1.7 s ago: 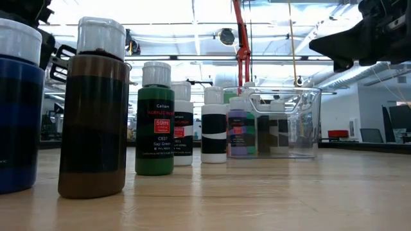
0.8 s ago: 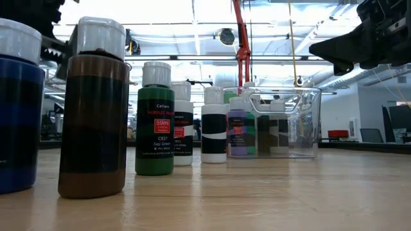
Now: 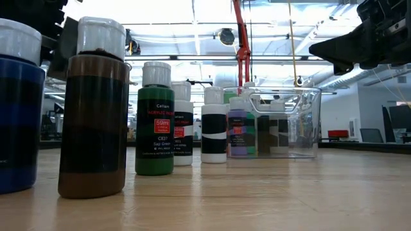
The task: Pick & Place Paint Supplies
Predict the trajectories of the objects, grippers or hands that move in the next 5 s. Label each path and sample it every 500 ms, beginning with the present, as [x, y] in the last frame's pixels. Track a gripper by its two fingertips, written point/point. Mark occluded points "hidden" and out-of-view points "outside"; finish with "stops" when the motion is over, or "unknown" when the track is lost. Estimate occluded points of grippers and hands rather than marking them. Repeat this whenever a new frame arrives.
dark blue paint bottle: [15, 108] [118, 33] [219, 38] [266, 86] [270, 115] [268, 126] stops
robot's left gripper: [90, 87]/[23, 78] [97, 33]/[72, 25] outside [274, 63]/[275, 62] [273, 89]/[274, 89] [271, 92]/[275, 91] outside [118, 13]/[118, 12] [122, 57]/[122, 57] [120, 69]/[120, 69] [120, 76]/[120, 76]

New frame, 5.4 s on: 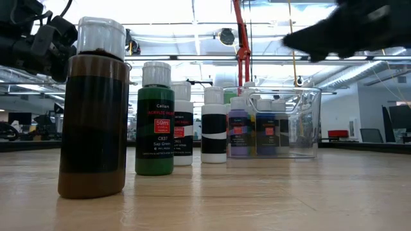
robot's left gripper: [121, 77]/[121, 77] [121, 79]/[120, 79] [117, 78]/[117, 77] [117, 78]/[117, 78] [116, 81]/[116, 81] [115, 84]/[115, 84] [114, 89]/[114, 88] [114, 88]/[114, 88] [114, 87]/[114, 87] [114, 87]/[114, 87] [115, 84]/[115, 84]
robot's right gripper: [281, 33]/[279, 34] [190, 24]/[188, 30] [177, 44]/[172, 54] [182, 78]/[179, 83] [182, 77]/[178, 81] [193, 65]/[189, 69] [215, 88]/[211, 89] [214, 85]/[209, 86] [212, 84]/[208, 85] [217, 90]/[214, 92] [224, 88]/[220, 89]

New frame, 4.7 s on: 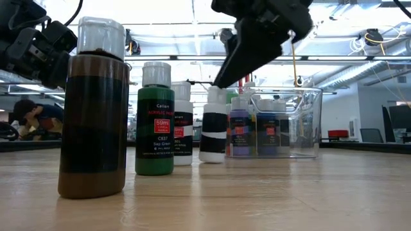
robot's right gripper: [226, 89]/[222, 90] [220, 84]/[214, 84] [214, 77]/[208, 77] [217, 72]/[209, 75] [214, 82]/[207, 85] [219, 76]/[212, 78] [213, 62]/[206, 67] [222, 76]/[213, 81] [222, 80]/[212, 85] [219, 84]/[212, 87] [217, 99]/[212, 97]

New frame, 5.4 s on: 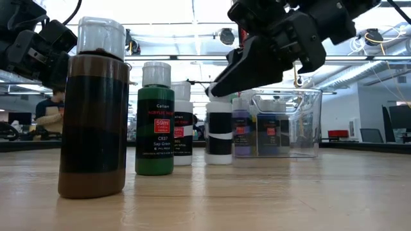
white paint bottle with black tape: [219, 124] [235, 21] [286, 85] [289, 108] [292, 121] [296, 126] stops
robot's left gripper: [115, 87]/[114, 87] [114, 89]/[114, 88] [115, 85]/[115, 85] [115, 85]/[115, 85] [115, 85]/[115, 85] [115, 86]/[115, 85] [117, 84]/[117, 83] [105, 67]/[104, 67] [32, 70]/[25, 68] outside [53, 87]/outside
robot's right gripper: [214, 92]/[211, 91] outside [278, 53]/[276, 53] [279, 76]/[277, 76] [281, 85]/[278, 86] outside [314, 17]/[313, 17] [312, 40]/[311, 40] [310, 50]/[310, 50] [310, 50]/[310, 51] [310, 45]/[310, 45]

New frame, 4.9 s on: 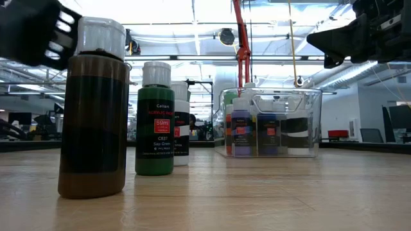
orange paint bottle: hidden hidden hidden hidden hidden hidden [261, 87] [260, 114] [258, 121] [258, 124] [258, 127]
robot's left gripper: [42, 73]/outside outside [24, 72]/outside outside outside [243, 1]/outside [263, 61]/[263, 58] [267, 90]/[267, 88] [266, 87]/[266, 81] outside outside

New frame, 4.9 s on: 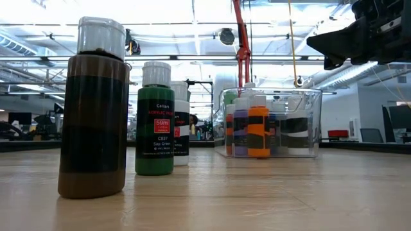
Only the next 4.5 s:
brown paint bottle: [96, 110] [96, 110] [96, 110] [96, 110] [93, 110] [89, 109] [85, 108] [122, 111] [187, 117] [252, 123]
robot's left gripper: outside [134, 28]/outside [168, 60]/[81, 46] [174, 72]/[103, 65] [175, 71]/[104, 63] [157, 77]/[87, 70] [165, 74]/[111, 69] [146, 12]/[120, 3] [266, 18]/[266, 14] [275, 71]/[276, 69]

